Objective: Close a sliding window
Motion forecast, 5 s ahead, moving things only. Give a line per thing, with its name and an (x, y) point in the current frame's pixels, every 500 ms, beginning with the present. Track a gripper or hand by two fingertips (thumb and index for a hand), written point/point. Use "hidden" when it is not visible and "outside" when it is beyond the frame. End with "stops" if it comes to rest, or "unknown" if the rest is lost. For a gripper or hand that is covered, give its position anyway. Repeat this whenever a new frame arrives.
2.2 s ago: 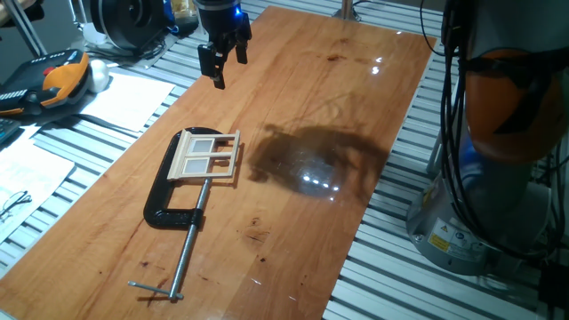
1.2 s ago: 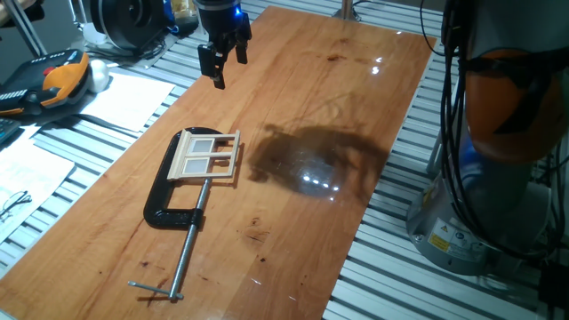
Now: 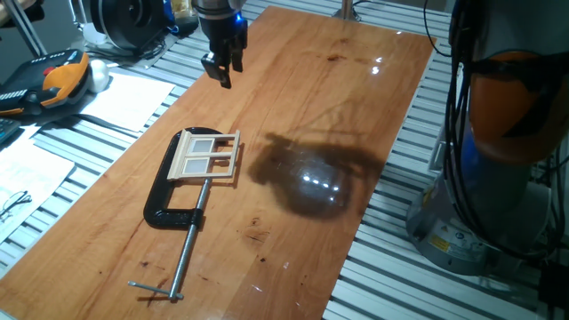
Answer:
gripper: (225, 86)/(237, 70) (227, 87)/(231, 81) (225, 87)/(225, 87) (213, 106)/(213, 106) (208, 122)/(208, 122) (202, 123)/(202, 123) (202, 122)/(202, 122) (203, 123)/(203, 123) (202, 123)/(202, 123) (203, 123)/(203, 123) (199, 125)/(199, 125)

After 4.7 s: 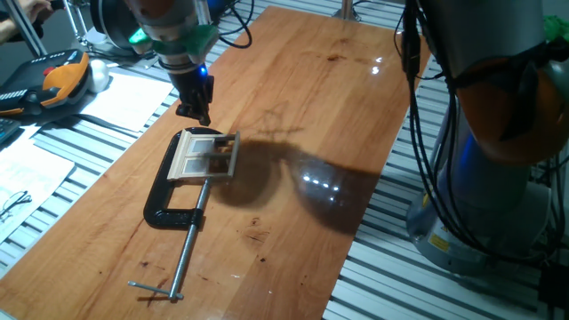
human hand: (45, 10)/(52, 4) (47, 11)/(54, 6) (49, 13)/(55, 9) (49, 14)/(56, 10) (50, 16)/(57, 11) (51, 17)/(58, 12) stops
gripper: (203, 123)/(203, 123) (199, 127)/(199, 127) (199, 132)/(199, 132) (198, 136)/(198, 136) (198, 138)/(198, 138) (198, 141)/(198, 141) (200, 143)/(200, 143) stops

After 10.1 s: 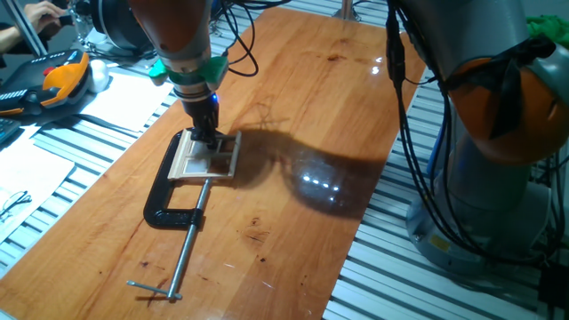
gripper: (210, 147)/(210, 147) (210, 146)/(210, 146) (197, 143)/(197, 143) (192, 145)/(192, 145) stops

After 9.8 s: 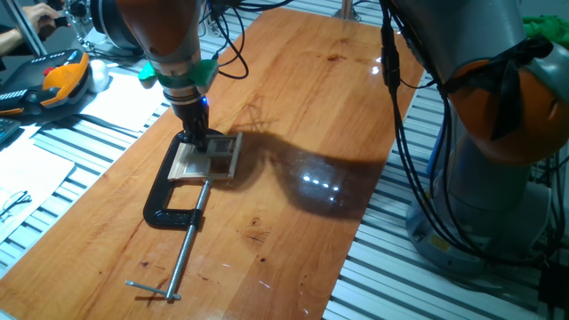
human hand: (54, 20)/(61, 14) (55, 20)/(62, 14) (56, 20)/(63, 15) (56, 20)/(64, 15) (56, 20)/(64, 15) (56, 20)/(64, 15) (56, 20)/(64, 15) (51, 17)/(58, 11) (45, 20)/(53, 13) (43, 22)/(50, 16) (44, 24)/(52, 18)
gripper: (199, 149)/(199, 149) (200, 149)/(200, 149) (202, 149)/(202, 149) (203, 149)/(203, 149) (204, 149)/(204, 149) (205, 149)/(205, 149) (205, 150)/(205, 150) (197, 143)/(197, 143) (192, 153)/(192, 153) (187, 159)/(187, 159) (191, 162)/(191, 162)

